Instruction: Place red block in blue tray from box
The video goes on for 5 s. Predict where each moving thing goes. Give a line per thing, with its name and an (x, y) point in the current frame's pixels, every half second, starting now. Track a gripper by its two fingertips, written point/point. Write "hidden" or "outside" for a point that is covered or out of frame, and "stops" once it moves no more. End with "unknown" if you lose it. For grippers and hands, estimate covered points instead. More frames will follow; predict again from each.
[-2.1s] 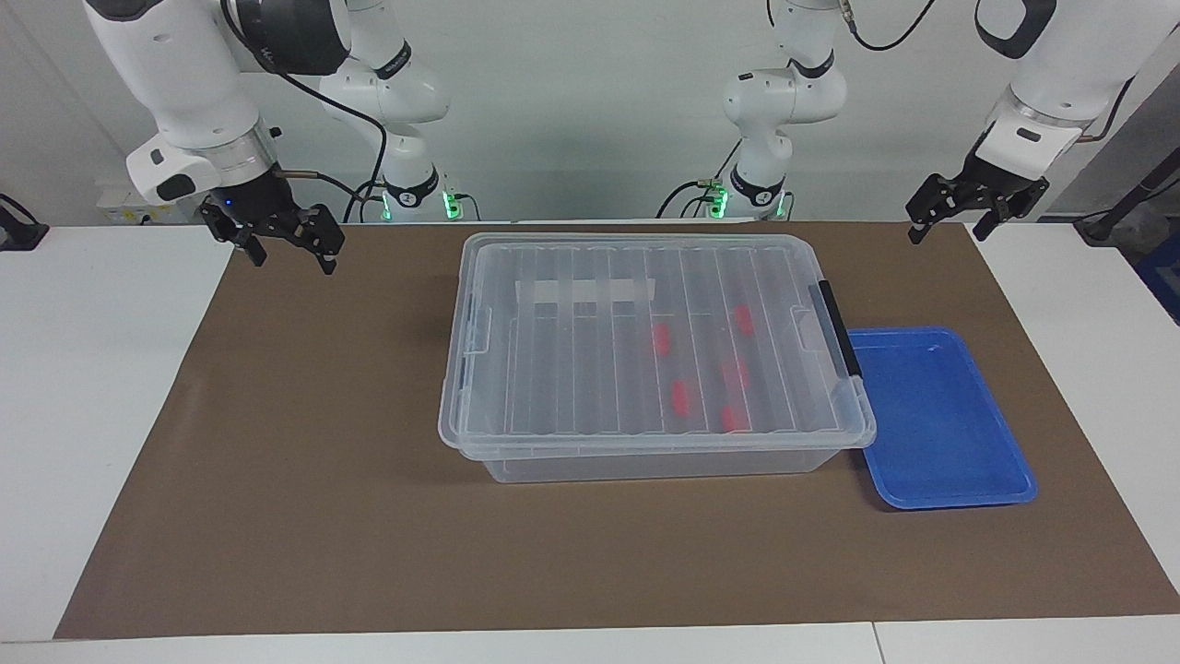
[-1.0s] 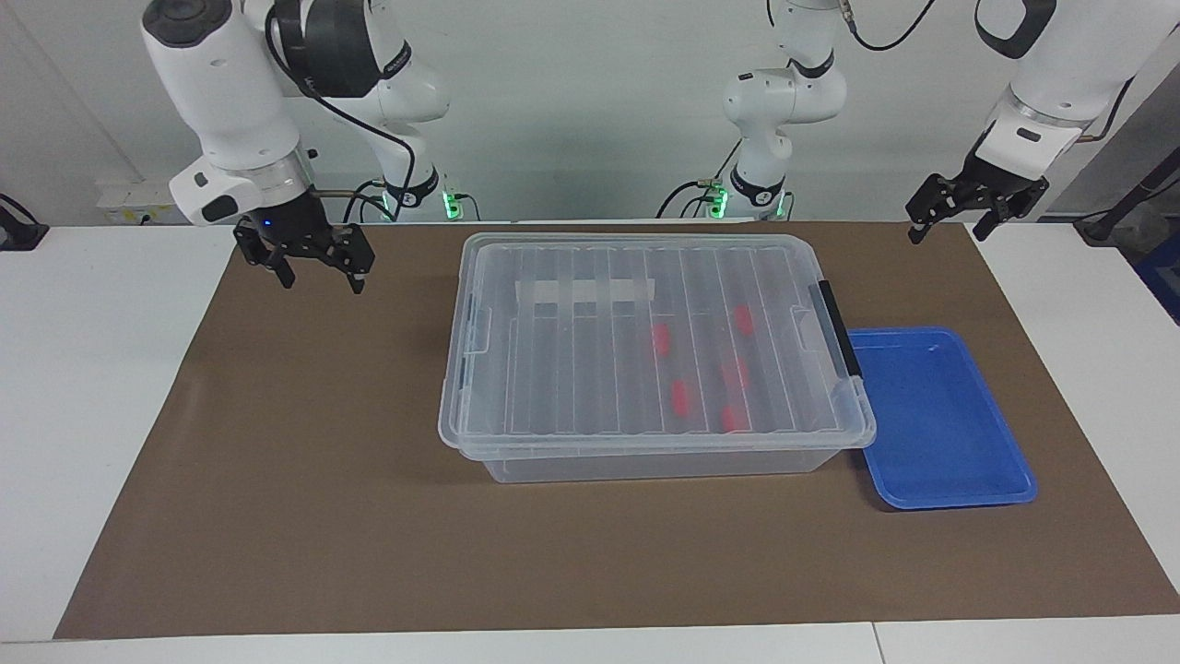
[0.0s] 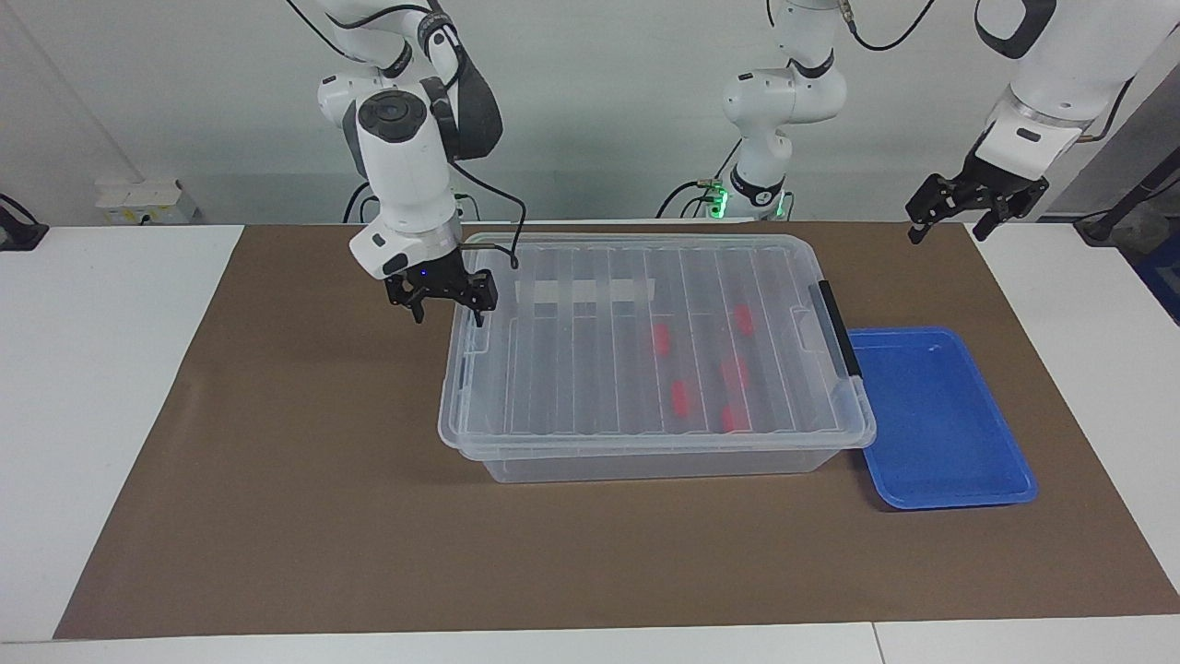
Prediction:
clear plastic box lid: (649, 338) (649, 338) (631, 338) (580, 338) (503, 338) stops
robot's left gripper: (919, 238)/(979, 235) (919, 238)/(979, 235) (919, 238)/(979, 235) (919, 238)/(979, 235) (919, 238)/(979, 235) (918, 238)/(978, 235) (905, 239)/(966, 236) (822, 255)/(880, 246) (762, 301)/(816, 296) (732, 343)/(781, 338) (716, 370)/(760, 366)
robot's right gripper: (422, 319)/(477, 322) (416, 317)/(469, 322) (385, 319)/(441, 320) (318, 326)/(377, 319) (272, 329)/(332, 317) (262, 329)/(322, 316) (248, 296)/(314, 296) (280, 259)/(343, 268) stops

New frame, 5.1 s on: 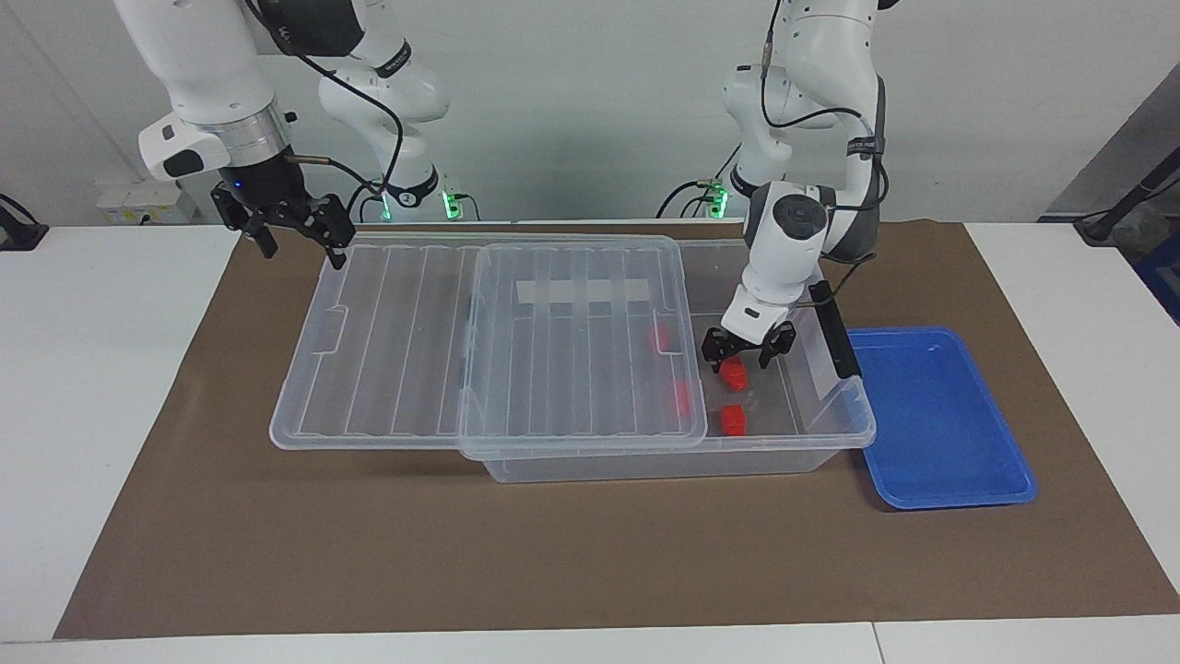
clear plastic box lid: (494, 338) (494, 338) (494, 338) (494, 338) (494, 338) (494, 338) (494, 338) (495, 338) (533, 338) (577, 338) (622, 338)
red block: (732, 373) (734, 374) (738, 374) (746, 366) (844, 323) (934, 327) (951, 356) (934, 386) (920, 400) stops
robot's left gripper: (716, 373)/(759, 368) (721, 375)/(752, 372) (727, 378)/(743, 376) (739, 363)/(757, 360) (814, 313)/(835, 311) (947, 326)/(969, 326) (931, 369)/(951, 369) (920, 389)/(938, 388) (910, 402)/(927, 401) (904, 402)/(939, 399) (928, 347)/(983, 344)
robot's right gripper: (274, 253)/(337, 263) (274, 253)/(337, 263) (273, 252)/(337, 263) (273, 252)/(337, 263) (273, 252)/(337, 263) (266, 276)/(307, 285) (269, 321)/(269, 321) (286, 343)/(286, 343) (330, 345)/(330, 345) (390, 339)/(391, 339) (430, 332)/(431, 332)

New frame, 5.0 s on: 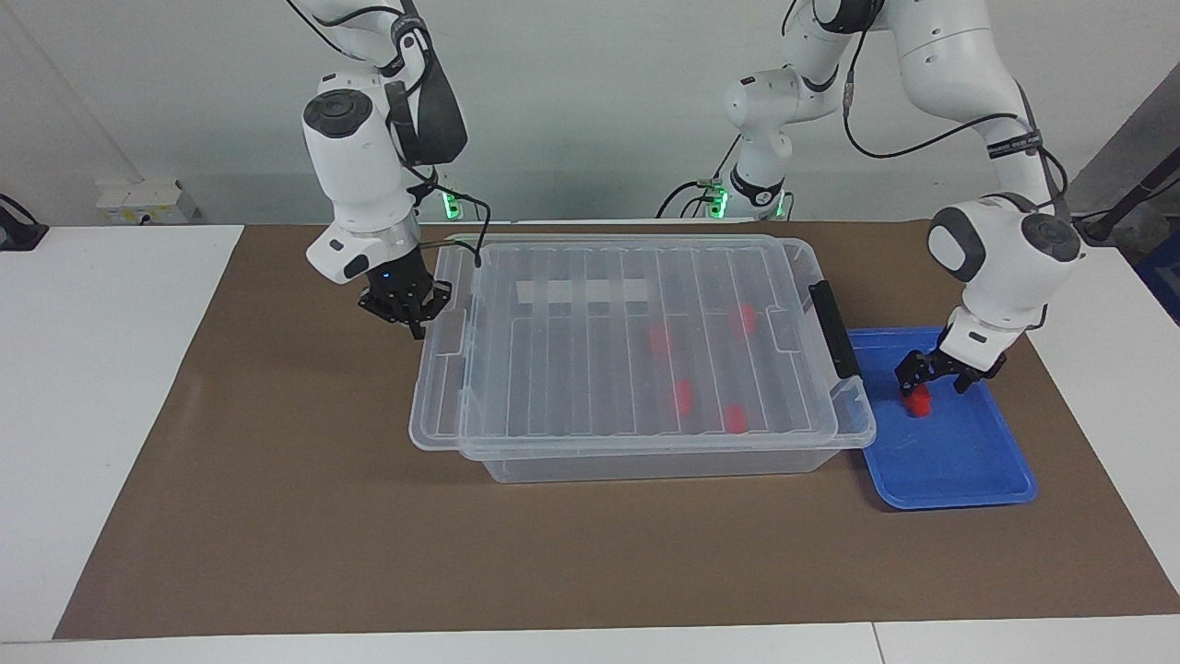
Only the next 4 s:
robot's left gripper: (927, 352)/(982, 349) (943, 239)/(1005, 238) (896, 243)/(958, 243) stops
robot's right gripper: (430, 332)/(431, 332) (439, 330)/(440, 330) (422, 322)/(430, 322) (295, 288)/(347, 295) (249, 252)/(310, 263) (263, 241)/(325, 252) (273, 238)/(337, 247) stops

